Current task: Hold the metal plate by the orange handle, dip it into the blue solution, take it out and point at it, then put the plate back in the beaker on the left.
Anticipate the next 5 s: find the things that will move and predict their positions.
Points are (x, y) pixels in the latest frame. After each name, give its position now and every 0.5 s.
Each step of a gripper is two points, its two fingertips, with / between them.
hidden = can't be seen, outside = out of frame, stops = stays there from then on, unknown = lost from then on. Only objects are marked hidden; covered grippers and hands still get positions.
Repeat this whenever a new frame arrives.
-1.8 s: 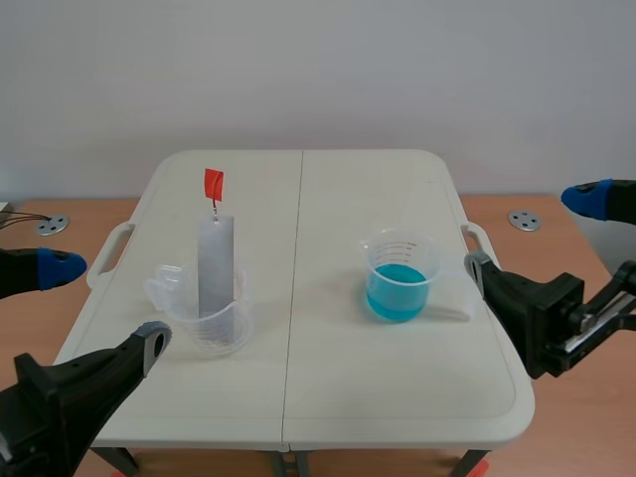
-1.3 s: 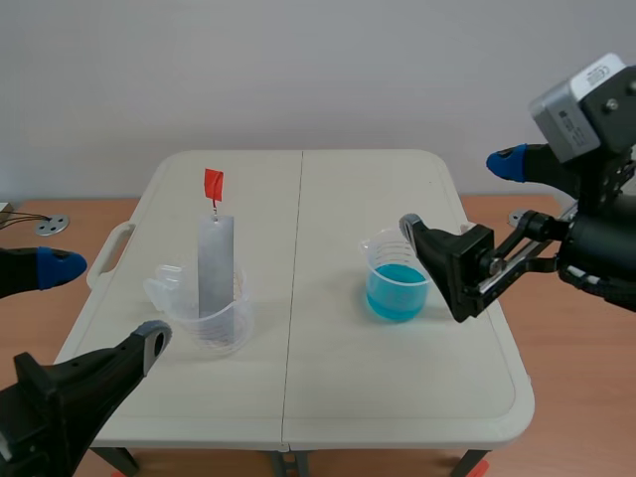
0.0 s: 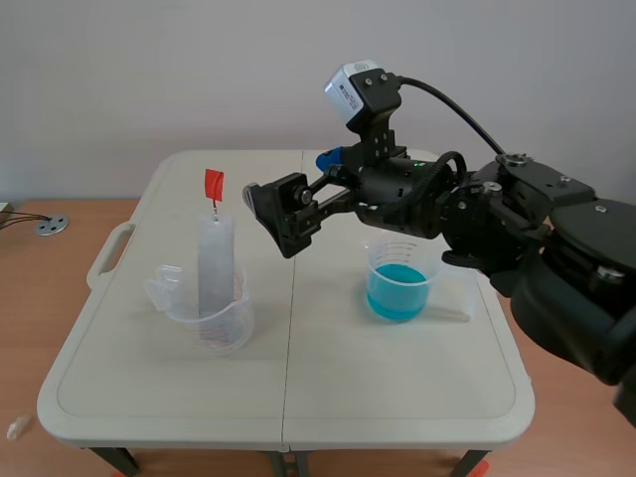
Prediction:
metal plate with orange handle: (216, 268) (216, 268) (216, 268) (216, 268) (213, 270) (200, 264) (188, 258) (187, 226) (194, 187) (244, 132) (335, 107)
robot's right gripper: (253, 191)/(319, 164) (197, 200)/(261, 173) (172, 191)/(237, 166) (186, 196)/(216, 182) (200, 189)/(202, 188) (171, 194)/(173, 193) (163, 187)/(164, 186) (155, 151)/(156, 150) (157, 97)/(158, 95) outside outside

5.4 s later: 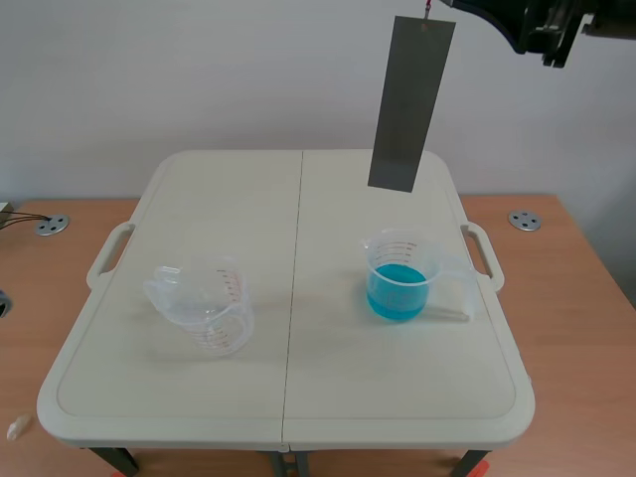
metal plate with orange handle: (408, 87) (427, 108) (433, 119) (432, 122) (430, 123) (430, 124) (432, 128) (435, 135) (423, 164) (409, 196) (402, 224)
robot's left gripper: outside (147, 220)/(147, 220) (276, 209)/(276, 209) (341, 196)/(341, 196) (358, 210)/(358, 210) (361, 210)/(361, 210) (339, 207)/(339, 207) (172, 192)/(172, 192) (13, 351)/(13, 351) outside outside
robot's right gripper: outside outside (452, 18)/(453, 17) (452, 20)/(453, 19) (452, 20)/(453, 19) (452, 21)/(453, 20) (452, 22)/(453, 21) (456, 30)/(457, 29) (436, 73)/(437, 72) (423, 120)/(424, 119) (416, 158)/(417, 157)

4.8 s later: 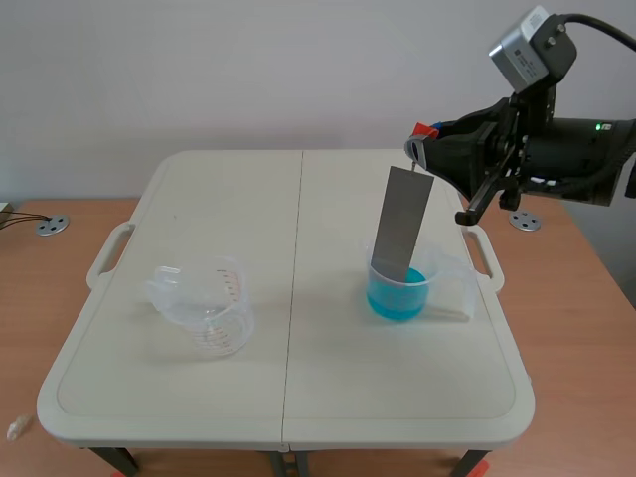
metal plate with orange handle: (402, 213) (400, 241) (401, 245) (401, 246) (401, 247) (401, 247) (401, 247) (403, 229) (404, 205) (412, 171) (419, 132)
robot's right gripper: (415, 143)/(416, 142) (411, 177)/(412, 176) (413, 190)/(414, 189) (413, 192)/(414, 190) (413, 192)/(414, 190) (413, 192)/(414, 191) (412, 192)/(413, 190) (415, 188)/(416, 187) (416, 147)/(417, 145) (428, 95)/(429, 93) (439, 37)/(440, 36)

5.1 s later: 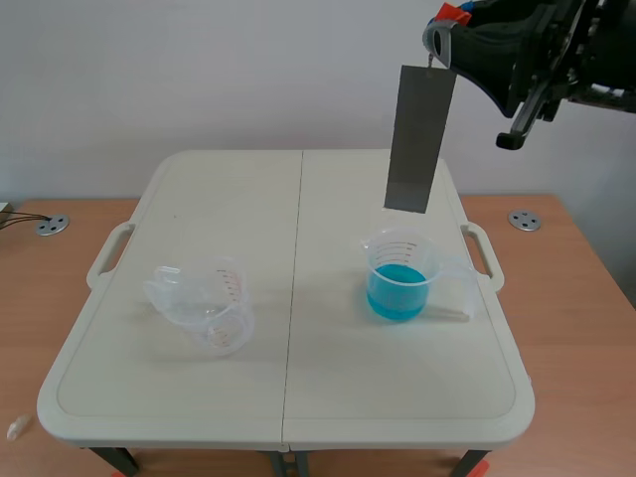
metal plate with orange handle: (420, 124) (413, 107) (408, 106) (408, 106) (408, 107) (408, 107) (408, 108) (408, 108) (367, 100) (283, 103) (226, 117)
robot's left gripper: outside (83, 292)/(83, 292) (243, 237)/(243, 237) (309, 224)/(309, 224) (341, 204)/(341, 204) (341, 204)/(341, 204) (254, 216)/(254, 216) (67, 294)/(67, 294) outside outside outside
robot's right gripper: (437, 30)/(438, 28) outside outside outside outside outside outside outside outside outside (161, 1)/outside

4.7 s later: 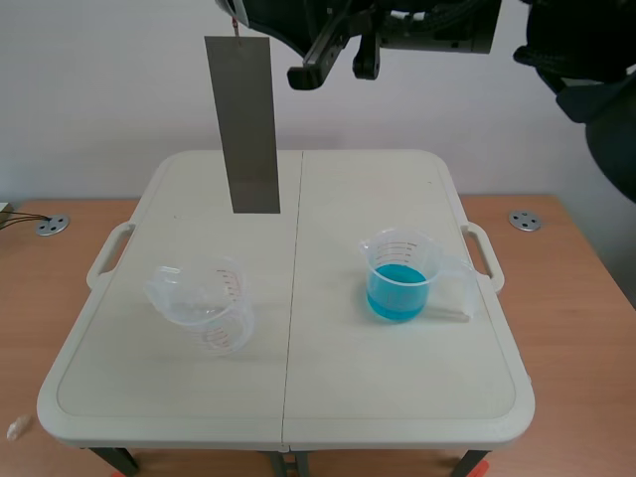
metal plate with orange handle: (244, 108) (214, 123) (184, 137) (154, 151) (169, 186) (184, 222) (192, 250) (192, 279) (202, 293) (206, 285) (211, 277)
robot's right gripper: outside (130, 3)/(132, 1) (92, 11)/(95, 10) (119, 44)/(121, 43) (144, 82)/(145, 80) (157, 140)/(159, 138) (163, 179)/(164, 178) (165, 216)/(166, 215) (177, 241)/(179, 239) (174, 240)/(199, 209) (192, 206)/(260, 148)

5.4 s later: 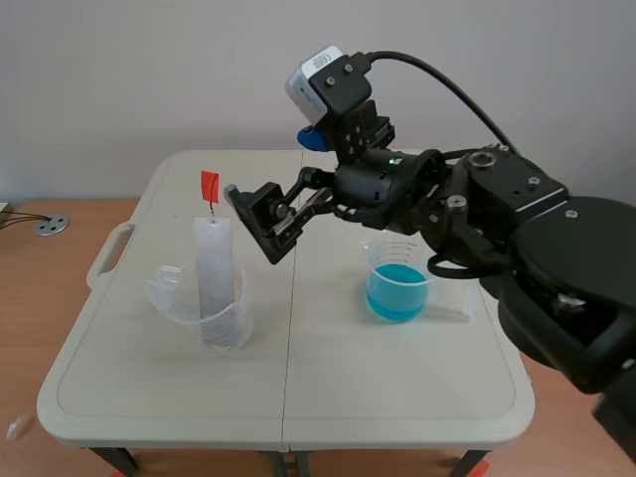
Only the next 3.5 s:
robot's left gripper: outside outside outside/(14, 272) (55, 185)/(150, 243) (84, 180)/(174, 237) stops
robot's right gripper: (238, 187)/(305, 139) (316, 237)/(382, 181) (408, 243)/(479, 185) (421, 273)/(492, 216) stops

